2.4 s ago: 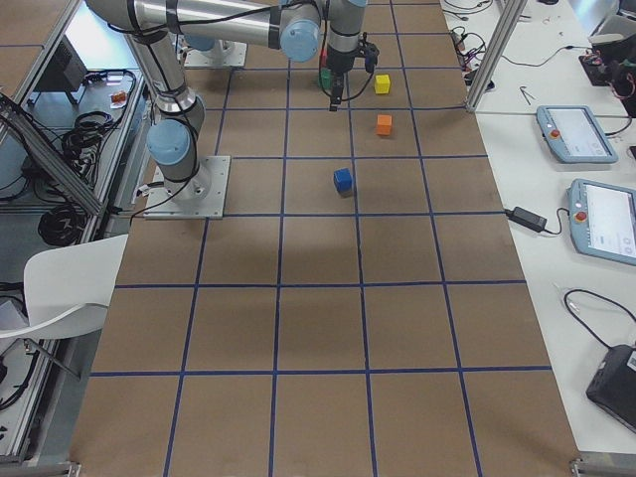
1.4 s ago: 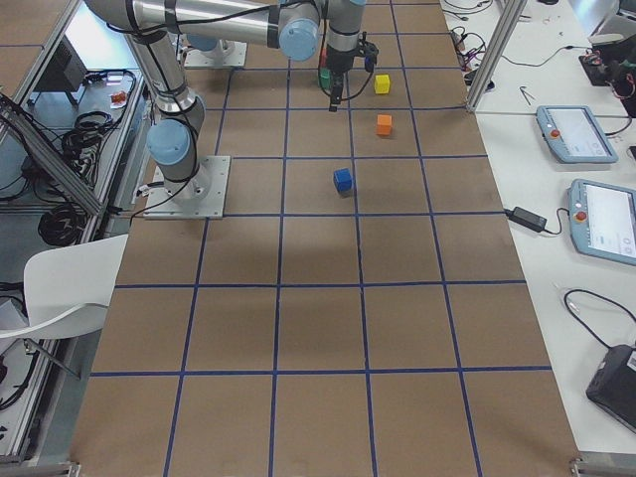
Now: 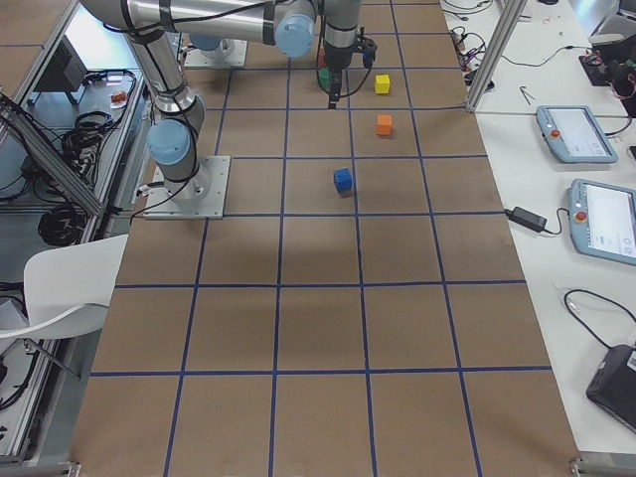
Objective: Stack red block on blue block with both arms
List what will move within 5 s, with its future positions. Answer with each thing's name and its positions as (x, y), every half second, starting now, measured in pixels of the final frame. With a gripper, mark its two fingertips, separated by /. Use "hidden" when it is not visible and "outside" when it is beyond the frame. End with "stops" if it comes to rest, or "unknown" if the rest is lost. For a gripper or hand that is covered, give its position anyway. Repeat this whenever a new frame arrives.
red block: (328, 58) hidden hidden hidden hidden (350, 89) (350, 93) (351, 99) (352, 105) stops
robot's left gripper: (327, 33)/(325, 45) (325, 44)/(321, 57) (327, 50)/(324, 60) (336, 40)/(334, 48) (350, 47)/(350, 55) (351, 79)/(351, 88) (352, 93)/(352, 101) (353, 89)/(353, 103) (365, 49)/(365, 63) (356, 7)/(352, 19) outside

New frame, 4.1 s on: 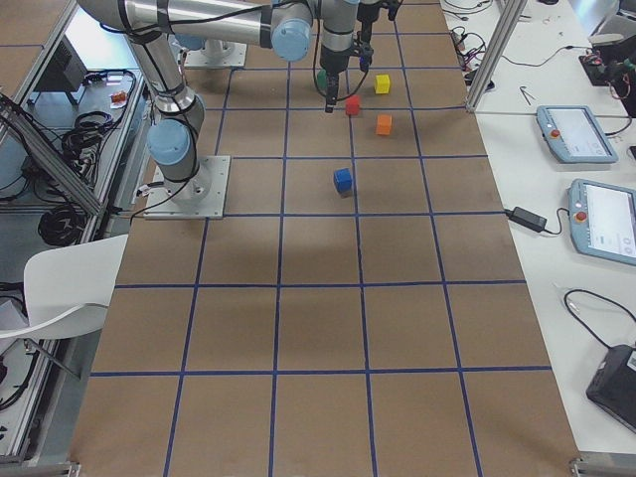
red block: (352, 105) (352, 105) (352, 105) (352, 105) (352, 105) (352, 105) (352, 105) (352, 104) (354, 99) (358, 98) (365, 105)
robot's left gripper: (365, 43)/(365, 57) (354, 3)/(350, 16) outside outside outside stops
robot's right gripper: (329, 93)/(329, 112) (328, 98)/(328, 118) (341, 88)/(342, 109) (351, 79)/(353, 98) (357, 72)/(360, 91) (355, 85)/(358, 102) (353, 92)/(354, 109) (350, 94)/(349, 111) (349, 99)/(348, 109) (356, 84)/(355, 94) (368, 84)/(367, 95)

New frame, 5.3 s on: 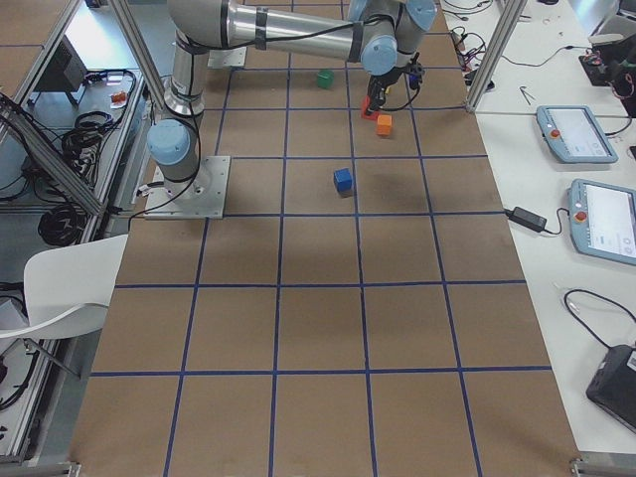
red block: (370, 108) (364, 131) (358, 154) (354, 162) (351, 165) (348, 168) stops
robot's right gripper: (367, 102)/(366, 114) (360, 134)/(361, 146) (354, 150)/(356, 163) (348, 157)/(350, 169) (346, 159)/(349, 171) (344, 164)/(348, 176) stops

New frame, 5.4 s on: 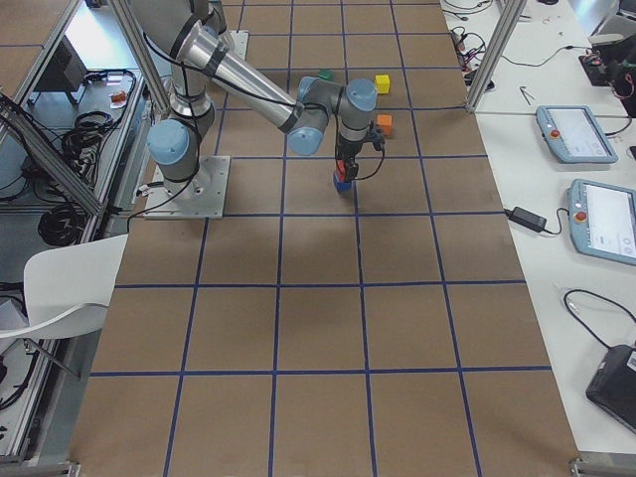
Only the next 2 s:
robot's right gripper: (340, 160)/(347, 181) (344, 143)/(350, 165) (344, 101)/(349, 123) (340, 76)/(344, 96) (341, 75)/(341, 95)

